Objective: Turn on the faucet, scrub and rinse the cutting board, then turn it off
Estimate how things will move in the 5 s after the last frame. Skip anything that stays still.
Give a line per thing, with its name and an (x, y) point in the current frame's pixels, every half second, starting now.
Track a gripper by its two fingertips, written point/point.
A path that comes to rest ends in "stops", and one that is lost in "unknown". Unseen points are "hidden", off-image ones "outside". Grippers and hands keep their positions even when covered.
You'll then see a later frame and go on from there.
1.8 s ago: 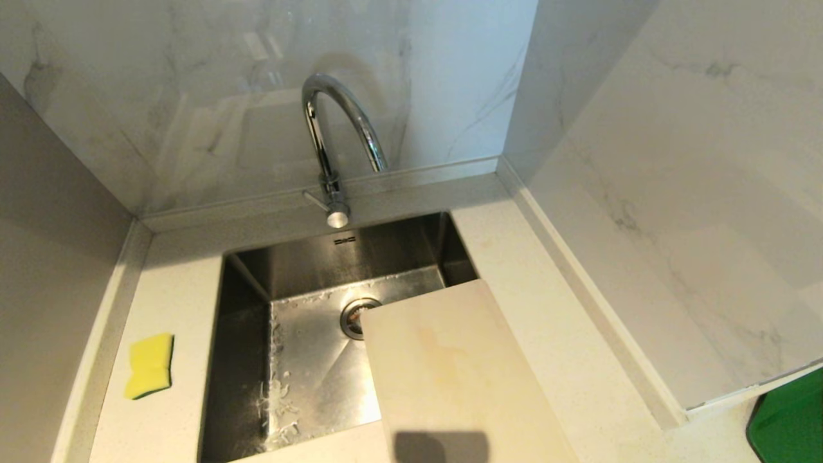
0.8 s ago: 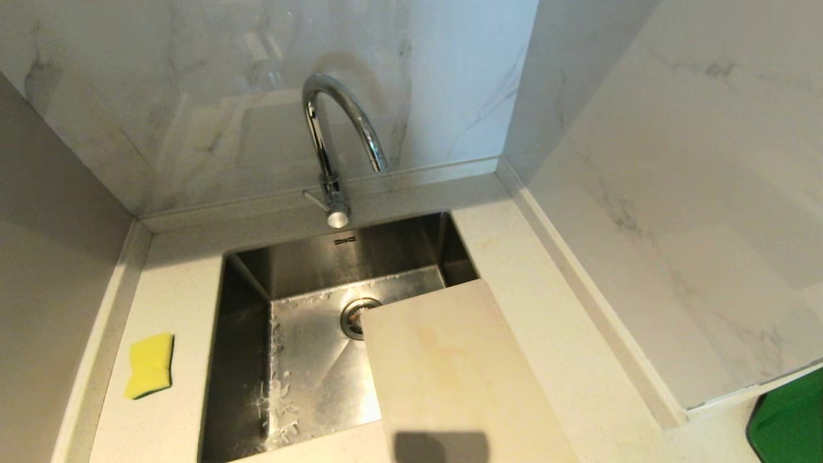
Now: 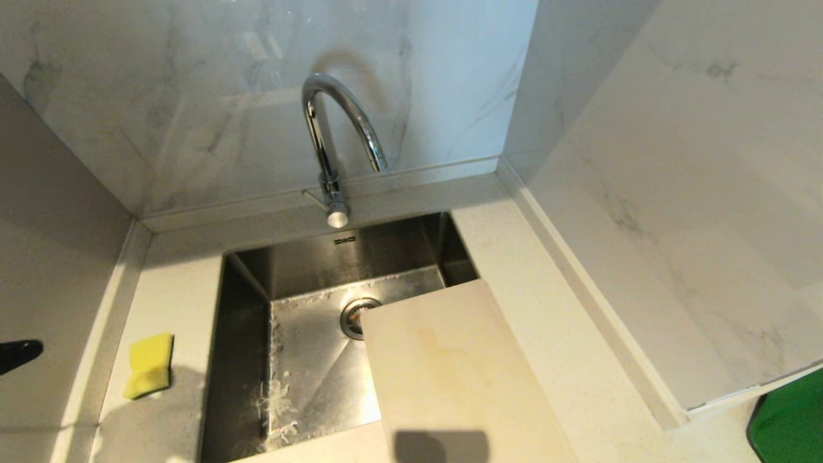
robot's left gripper: (45, 349)/(46, 350) (166, 245)/(167, 245) (233, 211)/(233, 211) (255, 190)/(256, 190) (277, 192)/(278, 191) (289, 197)/(289, 197) (292, 193)/(293, 193) (300, 191)/(301, 191) (301, 194)/(302, 194) stops

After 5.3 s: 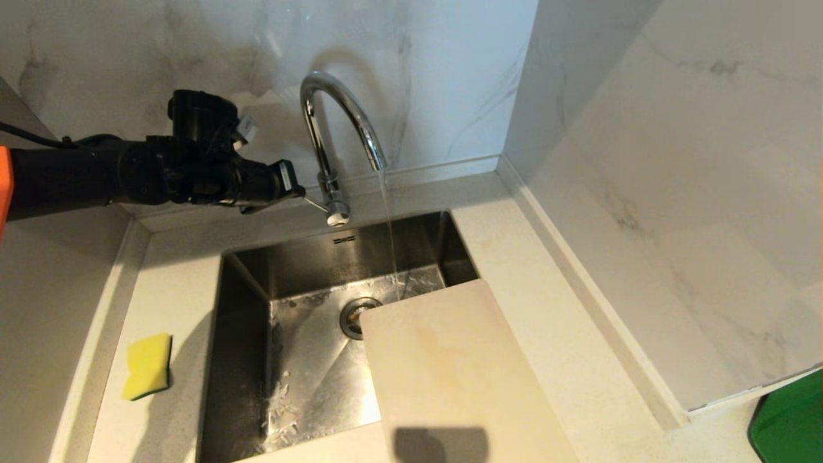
robot's left gripper: (301, 200)/(302, 199) (305, 197)/(305, 197) (309, 206)/(310, 205) (309, 206)/(310, 206) (280, 195)/(281, 195) (222, 219)/(223, 220) (180, 280)/(181, 280) (142, 332)/(153, 332) (104, 358)/(151, 355) (99, 386)/(161, 377) (107, 387)/(172, 374)

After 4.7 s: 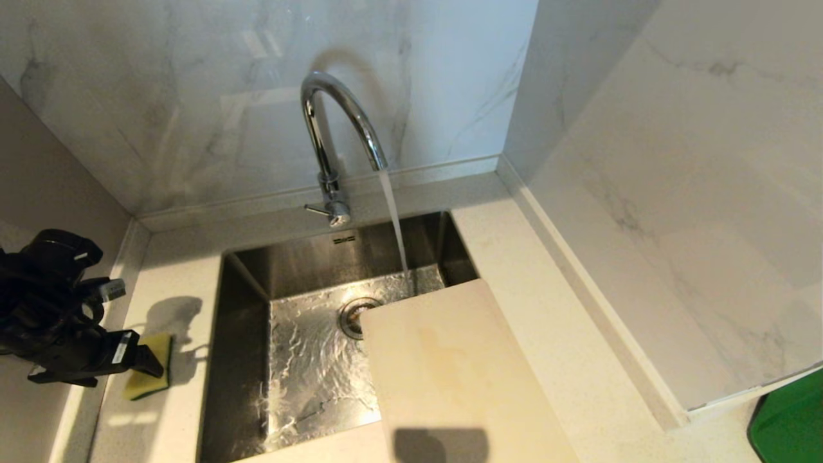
yellow and green sponge: (149, 367) (149, 367) (149, 367) (150, 366) (150, 363) (135, 347) (121, 330) (102, 322) (86, 349) (64, 407) (37, 452)
robot's left gripper: (99, 388)/(163, 378) (110, 388)/(174, 375) (117, 388)/(181, 376) (127, 389)/(183, 377) (153, 387)/(163, 385) (153, 378)/(155, 378) (135, 354)/(137, 354) (115, 347)/(118, 347) (102, 372)/(104, 372) (81, 438)/(83, 439) outside

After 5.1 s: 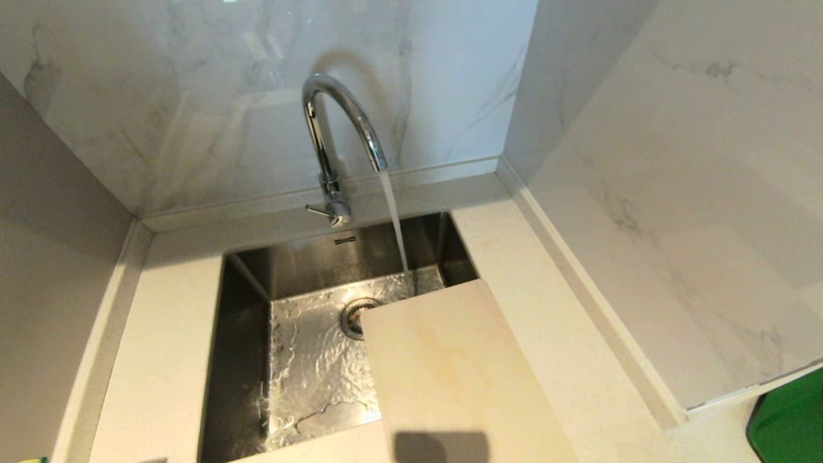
chrome faucet lever: (319, 211) (319, 211) (319, 211) (319, 211) (319, 211) (319, 211) (319, 211) (323, 200) (331, 176) (338, 156) (339, 152)
beige cutting board: (463, 394) (463, 394) (463, 394) (463, 394) (463, 394) (463, 394) (463, 394) (463, 383) (461, 349) (460, 314) (459, 305)

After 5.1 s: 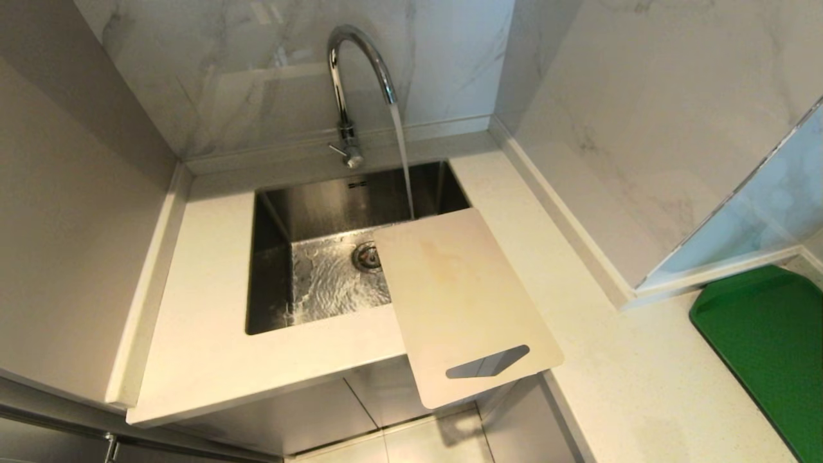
robot's right gripper: outside outside outside (733, 404)/(735, 406) (590, 363)/(614, 405) (544, 367)/(582, 431) (520, 366)/(561, 433) (510, 365)/(550, 430) (501, 367)/(540, 431) (495, 364)/(532, 427) (493, 368)/(530, 430)

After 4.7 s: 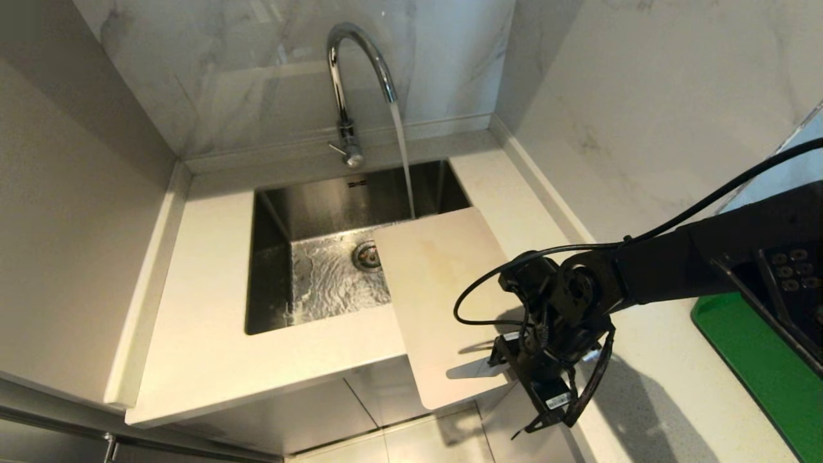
beige cutting board: (459, 305) (459, 305) (459, 305) (459, 305) (460, 307) (460, 311) (461, 313) (461, 315) (470, 291) (487, 263) (521, 206)
robot's right gripper: (494, 364)/(531, 427) (493, 372)/(529, 433) (491, 376)/(527, 435) (490, 377)/(527, 433) (496, 386)/(518, 417) (505, 390)/(512, 399) (507, 371)/(514, 380) (533, 339)/(542, 347) (551, 285)/(562, 292) (558, 239)/(568, 243) (558, 172)/(562, 174)

